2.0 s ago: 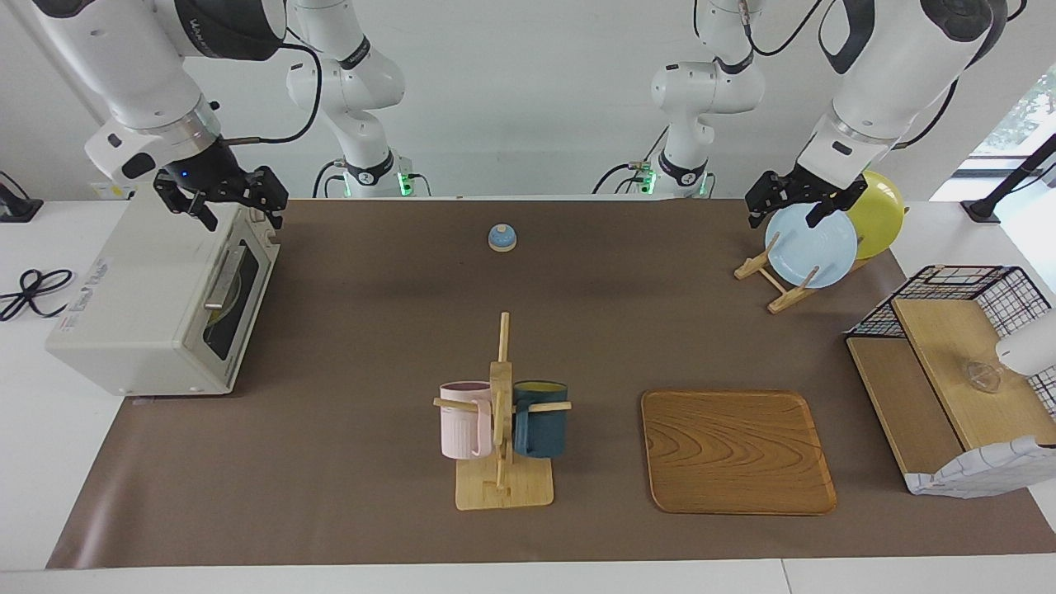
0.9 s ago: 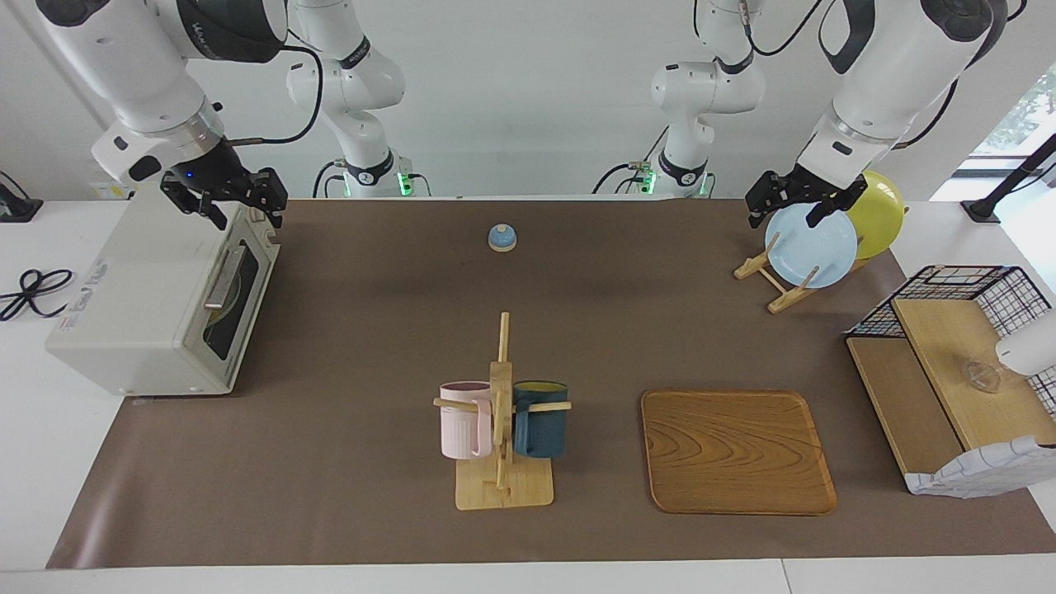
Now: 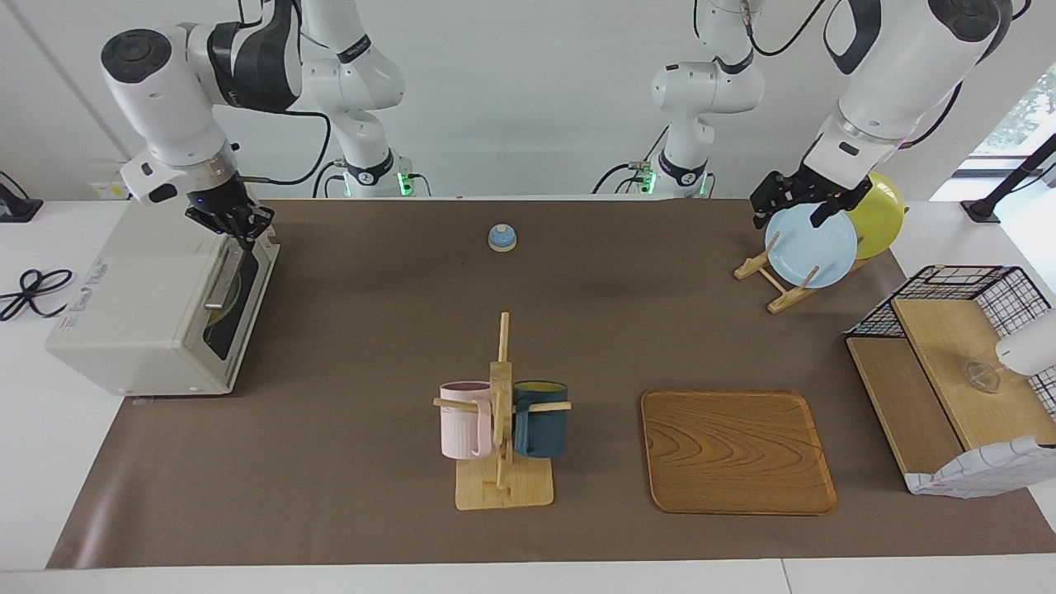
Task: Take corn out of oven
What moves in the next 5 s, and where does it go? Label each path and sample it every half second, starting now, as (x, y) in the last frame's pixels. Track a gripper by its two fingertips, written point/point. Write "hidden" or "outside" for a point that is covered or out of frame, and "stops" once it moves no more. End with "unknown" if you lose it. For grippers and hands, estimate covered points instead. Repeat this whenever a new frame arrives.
toaster oven door with glass window: (234, 302) (234, 302) (234, 302) (234, 302) (241, 302) (263, 306) (282, 316) (289, 323) stops
pale green plate: hidden hidden hidden hidden (208, 295) (217, 296) (225, 298) (230, 299) stops
yellow corn cob: hidden hidden hidden hidden (213, 290) (222, 289) (235, 289) (243, 290) stops
robot's right gripper: (247, 247)/(247, 247) (233, 254)/(233, 254) (229, 260)/(229, 260) (230, 262)/(231, 262) (245, 265)/(246, 265) (299, 287)/(299, 287) (327, 315)/(327, 315) (336, 328)/(337, 328) (347, 329)/(348, 329) (346, 315)/(353, 315) (282, 289)/(306, 292)

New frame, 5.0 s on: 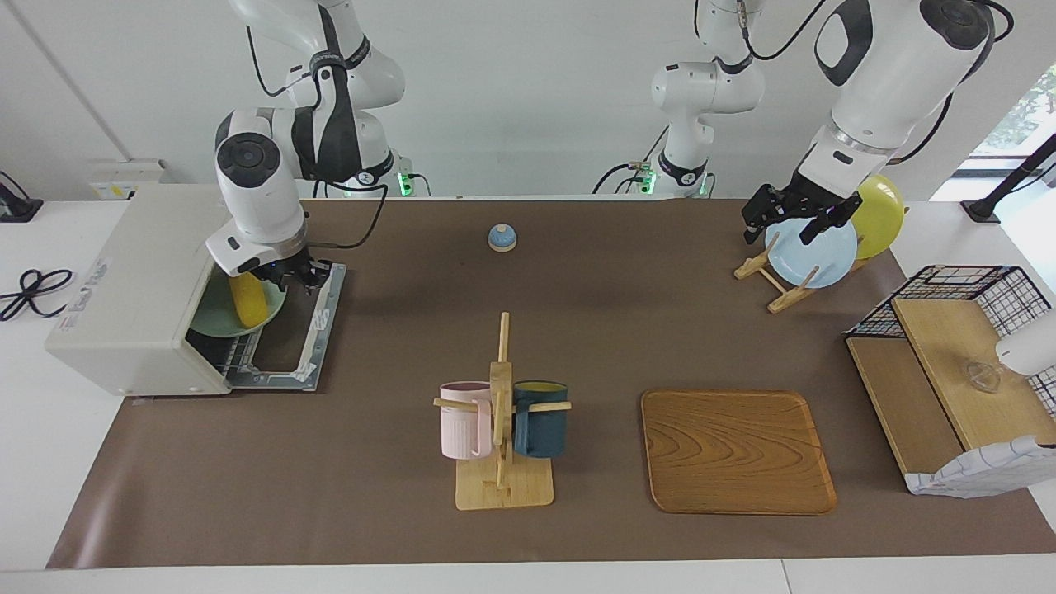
pale green plate: (238, 300) (238, 300) (239, 300) (239, 300) (236, 302) (264, 305) (363, 294) (458, 304) (510, 303) (523, 302) (525, 302)
yellow corn cob: (248, 292) (248, 292) (249, 292) (249, 292) (246, 295) (274, 295) (356, 295) (461, 297) (509, 298) (523, 299) (526, 299)
robot's right gripper: (283, 289)/(307, 292) (280, 297)/(301, 299) (280, 297)/(301, 299) (275, 296)/(296, 297) (283, 295)/(284, 295) (309, 290)/(310, 290) (407, 279)/(408, 279) (510, 300)/(511, 300) (557, 290)/(557, 290) (564, 287)/(571, 286) (496, 274)/(510, 274)

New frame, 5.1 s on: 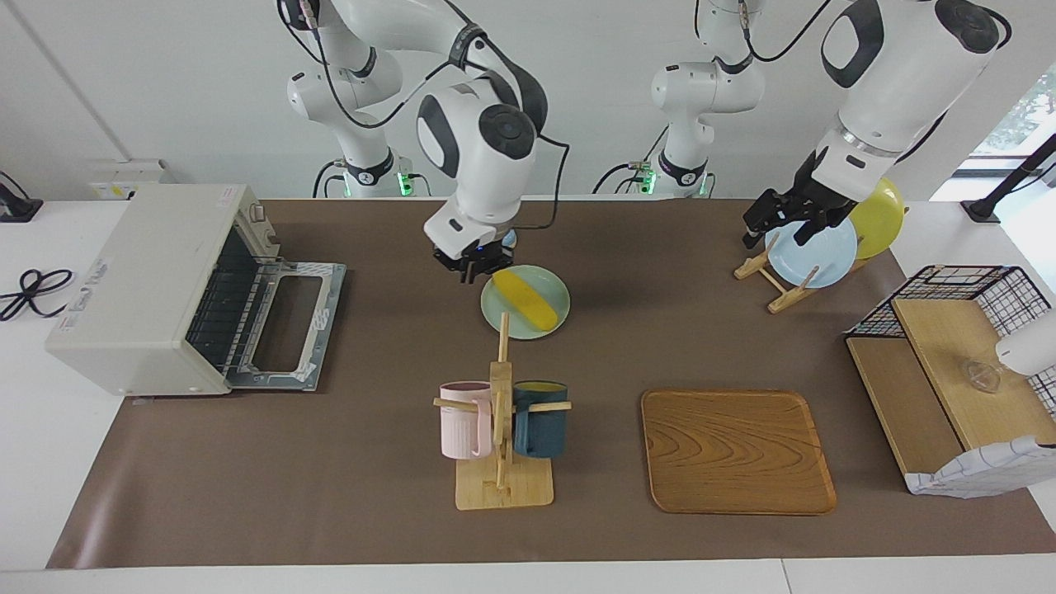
toaster oven door with glass window: (290, 325) (290, 325) (290, 325) (285, 320) (277, 313) (246, 304) (234, 302) stops
yellow corn cob: (526, 299) (528, 299) (528, 299) (527, 299) (527, 300) (526, 302) (536, 306) (593, 320) (658, 361) (695, 408) (715, 432)
robot's left gripper: (753, 244)/(800, 241) (659, 257)/(698, 241) (558, 280)/(587, 255) (540, 320)/(557, 287) (536, 332)/(550, 298) (530, 326)/(543, 297) (535, 324)/(544, 306) (593, 335)/(612, 321) (668, 380)/(691, 372) (693, 432)/(718, 426) (715, 455)/(740, 450)
robot's right gripper: (464, 280)/(471, 280) (393, 307)/(394, 307) (346, 326)/(347, 326) (336, 328)/(337, 328) (328, 319)/(328, 319) (244, 281)/(244, 281) (234, 238)/(236, 238) (242, 222)/(288, 219) (239, 222)/(300, 217) (246, 218)/(307, 212) (239, 214)/(300, 208)

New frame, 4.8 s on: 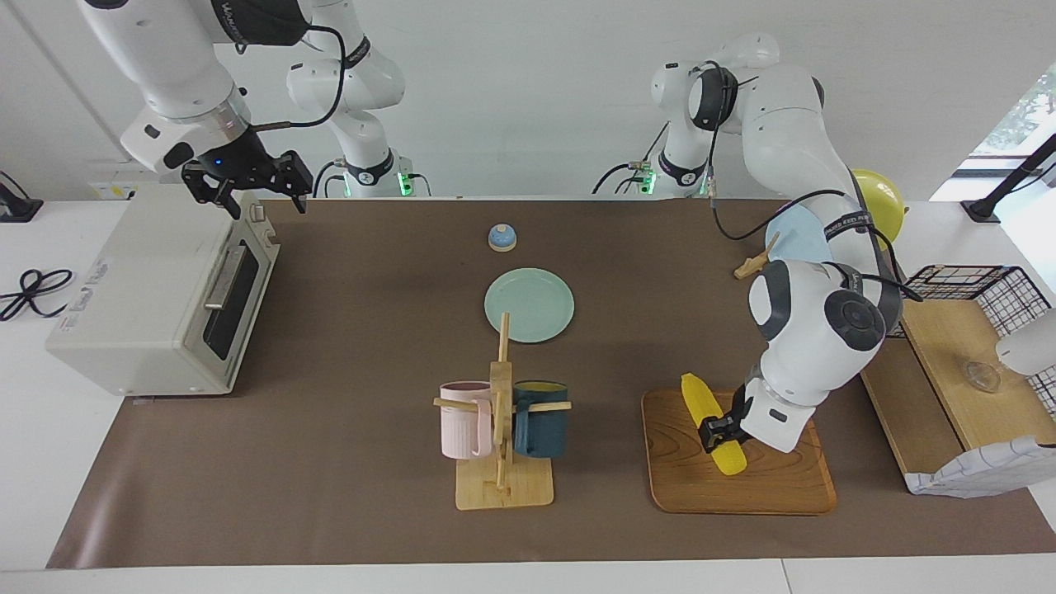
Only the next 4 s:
yellow corn cob: (713, 424) (718, 443) (726, 451) stops
robot's left gripper: (708, 445)/(733, 439) (715, 465)/(740, 460) (726, 473)/(750, 467) (720, 473)/(764, 463) (724, 451)/(771, 442) (753, 353)/(803, 343) (762, 249)/(814, 240) (754, 201)/(803, 193) (747, 202)/(797, 194)
robot's right gripper: (239, 215)/(300, 209) (228, 214)/(289, 210) (217, 212)/(277, 211) (206, 212)/(266, 213) (199, 211)/(258, 213) (202, 211)/(262, 213) stops

